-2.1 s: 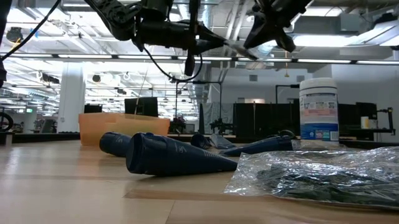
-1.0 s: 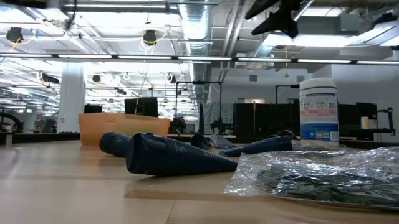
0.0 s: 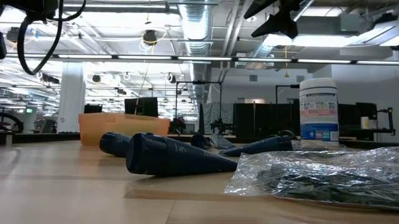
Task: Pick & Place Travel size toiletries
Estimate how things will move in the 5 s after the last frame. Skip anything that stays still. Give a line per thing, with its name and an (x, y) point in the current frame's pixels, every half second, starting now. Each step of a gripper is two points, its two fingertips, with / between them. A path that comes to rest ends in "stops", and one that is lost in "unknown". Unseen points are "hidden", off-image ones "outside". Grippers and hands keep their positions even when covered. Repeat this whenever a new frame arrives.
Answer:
plastic-wrapped round dark item: (377, 158) (377, 158) (377, 158) (377, 158) (377, 158) (377, 158) (377, 158) (377, 158) (376, 158) (370, 149) (329, 123)
robot's left gripper: outside outside outside (132, 13)/outside (137, 15)/outside (140, 16)/outside (143, 14)/outside (144, 14)/outside (144, 14)/outside (144, 14)/outside (156, 18)/outside
robot's right gripper: (245, 19)/(252, 35) (251, 26)/(258, 42) (251, 27)/(258, 42) (276, 87)/(287, 91) (357, 126)/(350, 127) outside outside (371, 147)/(372, 152) (362, 170)/(368, 167) (357, 163)/(358, 163) (311, 95)/(311, 95)

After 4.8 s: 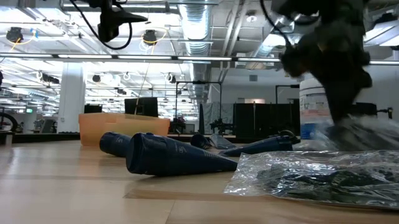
plastic-wrapped round dark item: (364, 135) (277, 104) (237, 80) (233, 58) (229, 52) (223, 50) (218, 48) (217, 42) (194, 33) (74, 9) hidden
robot's left gripper: (148, 19)/outside (179, 11)/outside (197, 40)/(193, 15) (202, 52)/(200, 28) (201, 56)/(201, 34) (203, 48)/(202, 25) (219, 46)/(218, 23) (219, 37)/(219, 32) (209, 30)/(209, 28) outside outside
robot's right gripper: (335, 120)/(335, 120) (270, 77)/(270, 77) (243, 62)/(243, 62) (228, 32)/(228, 32) (229, 29)/(229, 29) (224, 28)/(224, 28) (221, 25)/(221, 25) (221, 25)/(221, 25) (223, 9)/(226, 21) outside/(233, 10) (228, 2)/(232, 17)

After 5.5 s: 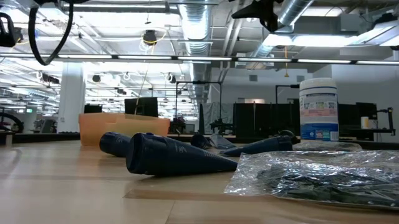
robot's right gripper: (229, 1)/(232, 16) (232, 5)/(235, 20) (233, 6)/(235, 20) (233, 6)/(235, 20) (233, 6)/(235, 20) (251, 40)/(256, 50) (308, 107)/(316, 109) (350, 152)/(357, 152) (347, 151)/(357, 153) (320, 102)/(312, 111) (354, 156)/(333, 149)

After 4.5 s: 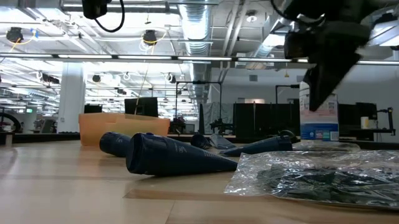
plastic-wrapped round dark item: (325, 147) (325, 147) (325, 146) (293, 99) (261, 52) (230, 15) (212, 6) (206, 9) (195, 11) (113, 6) hidden
robot's left gripper: outside outside outside (140, 2)/outside (157, 3)/outside (194, 15)/outside (207, 21)/outside (207, 11)/(206, 4) (203, 6)/(203, 4) (126, 16)/(126, 13) outside
robot's right gripper: (320, 102)/(312, 111) (354, 156)/(333, 149) (343, 159)/(339, 156) (340, 130)/(339, 130) (287, 49)/(287, 49) (246, 1)/(246, 1) outside (222, 1)/(222, 1) outside outside outside

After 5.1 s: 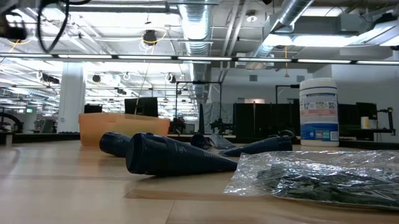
plastic-wrapped round dark item: (329, 179) (329, 179) (329, 179) (329, 179) (329, 179) (329, 179) (329, 179) (329, 179) (329, 180) (346, 175) (343, 156)
robot's left gripper: outside outside outside outside outside outside outside (86, 6)/outside (97, 15)/outside (98, 15)/outside (105, 17)/(101, 3)
robot's right gripper: outside outside outside outside outside (254, 14)/(255, 23) (292, 54)/(296, 65) (325, 100)/(344, 122) (346, 151)/(369, 165) (382, 173)/(387, 176) (384, 157)/(384, 157)

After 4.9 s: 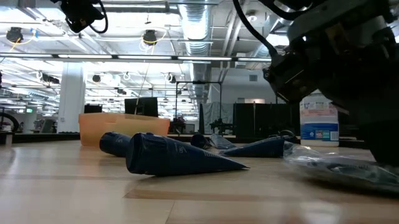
plastic-wrapped round dark item: (355, 170) (294, 102) (244, 80) (223, 71) (222, 68) (217, 60) (214, 54) (214, 54) (155, 25) hidden hidden
robot's left gripper: (103, 18)/(99, 3) (132, 13)/outside (182, 25)/(185, 1) (203, 62)/(209, 40) (197, 53)/(204, 32) (200, 65)/(207, 45) (203, 61)/(208, 46) (206, 52)/(206, 50) (179, 39)/(179, 37) outside outside
robot's right gripper: (391, 168)/(391, 168) (296, 96)/(296, 96) (251, 74)/(251, 74) (238, 67)/(238, 67) (239, 65)/(239, 65) (230, 54)/(230, 54) (225, 47)/(225, 47) (225, 47)/(225, 47) (232, 8)/(238, 22) outside/(246, 7) (242, 8)/(245, 18)

